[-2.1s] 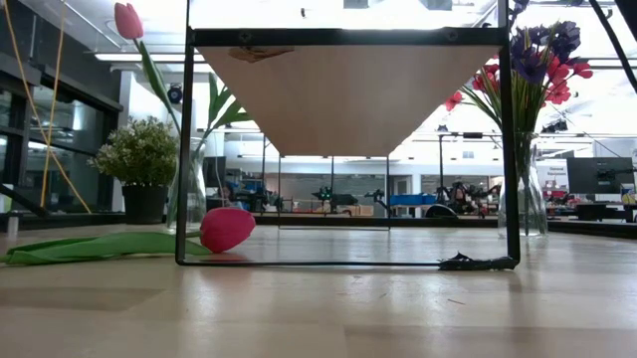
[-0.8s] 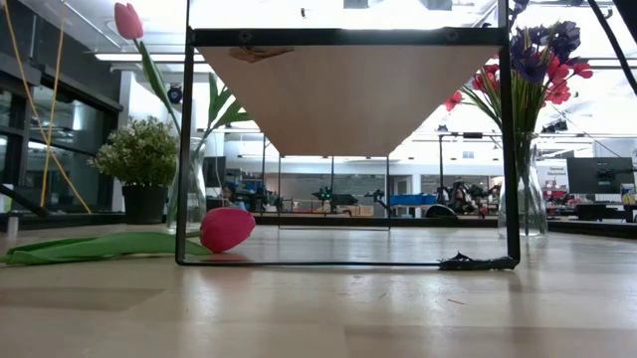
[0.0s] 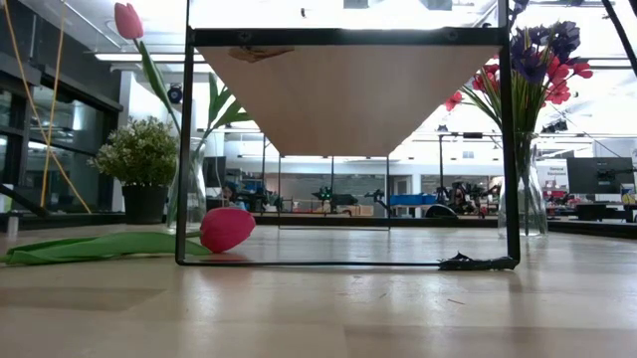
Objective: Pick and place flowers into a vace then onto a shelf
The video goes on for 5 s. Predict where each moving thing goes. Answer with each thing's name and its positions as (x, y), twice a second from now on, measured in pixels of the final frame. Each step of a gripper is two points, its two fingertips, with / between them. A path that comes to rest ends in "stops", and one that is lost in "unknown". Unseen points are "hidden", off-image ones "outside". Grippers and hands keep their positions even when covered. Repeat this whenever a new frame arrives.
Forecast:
light pink tulip: (155, 92) (155, 92) (156, 95) (174, 99) (168, 87) (165, 89) stops
orange-red flower: hidden (175, 5) (212, 3) (241, 5) (208, 5) (210, 29) (212, 50) (213, 61) (213, 73) (211, 74) (209, 85)
robot's left gripper: outside outside (209, 21)/(209, 21) (242, 18)/(242, 18) outside (216, 16)/(216, 16) (209, 74)/(209, 74) (209, 87)/(209, 87) (202, 87)/(202, 86) (204, 84)/(204, 84) (206, 94)/(206, 94)

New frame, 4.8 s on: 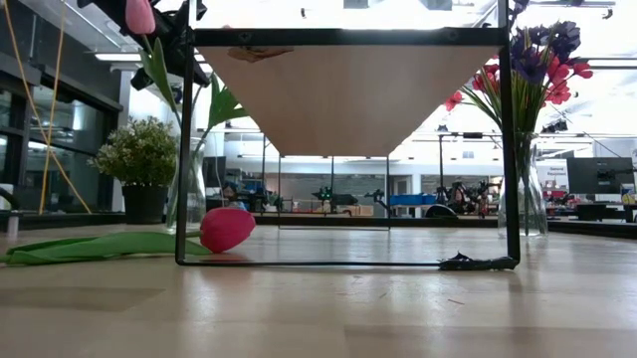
orange-red flower: (208, 77) (211, 97) (211, 97) (212, 100) (212, 102) stops
robot's left gripper: (205, 83)/(206, 83) (206, 108)/(206, 107) (205, 111)/(207, 109) (205, 110)/(208, 107) (204, 111)/(208, 107) (202, 113)/(206, 108) (203, 113)/(207, 108) (203, 112)/(207, 107) (199, 115)/(204, 111) (187, 126)/(203, 110) (182, 129)/(201, 114)

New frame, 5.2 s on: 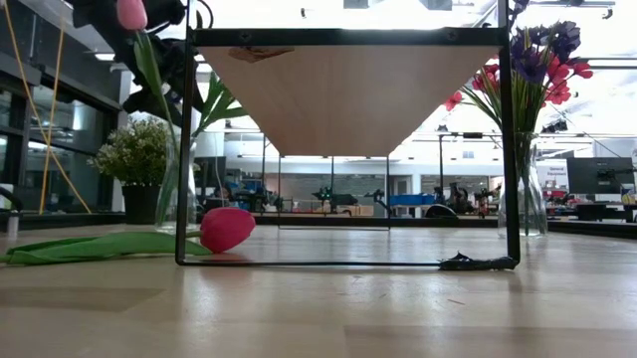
orange-red flower: (209, 106) (209, 106) (209, 108) (209, 110) (209, 112) (209, 112) (209, 112) (203, 109) (197, 104) (193, 98) (192, 86)
robot's left gripper: (186, 127)/(204, 111) (185, 126)/(204, 113) (191, 121)/(210, 108) (196, 127)/(216, 116) (200, 136)/(215, 128) (202, 135)/(212, 129) (200, 134)/(212, 129) (207, 131)/(209, 130) (194, 111)/(195, 111) (197, 108)/(198, 108) (195, 98)/(196, 98)

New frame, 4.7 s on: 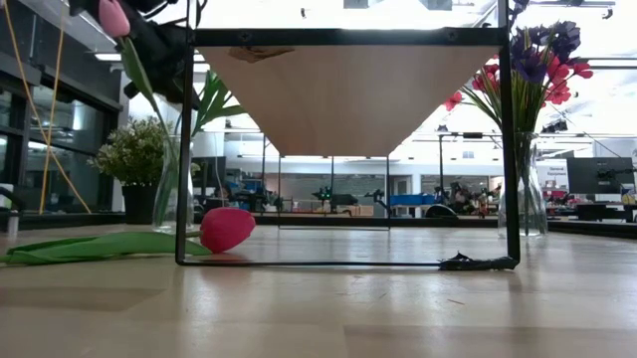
orange-red flower: (192, 94) (191, 80) (193, 72) (196, 62) (199, 74) (204, 89) (206, 104) (206, 109) stops
robot's left gripper: (198, 106)/(199, 105) (192, 88)/(193, 88) (196, 81)/(197, 80) (200, 78)/(200, 78) (197, 97)/(197, 97) (195, 101)/(198, 99) (189, 91)/(195, 88) (174, 38)/(184, 30) outside outside outside

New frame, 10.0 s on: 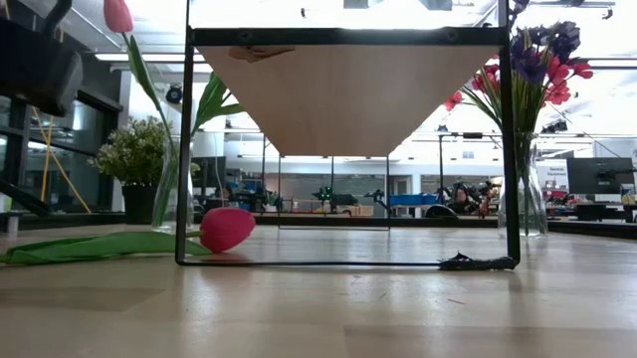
deep pink tulip: (134, 242) (134, 242) (129, 240) (131, 162) (133, 84) (134, 6) hidden hidden (177, 10) hidden (197, 6)
robot's left gripper: outside outside outside outside outside outside outside outside outside (192, 11)/(192, 11) (197, 27)/(197, 27)

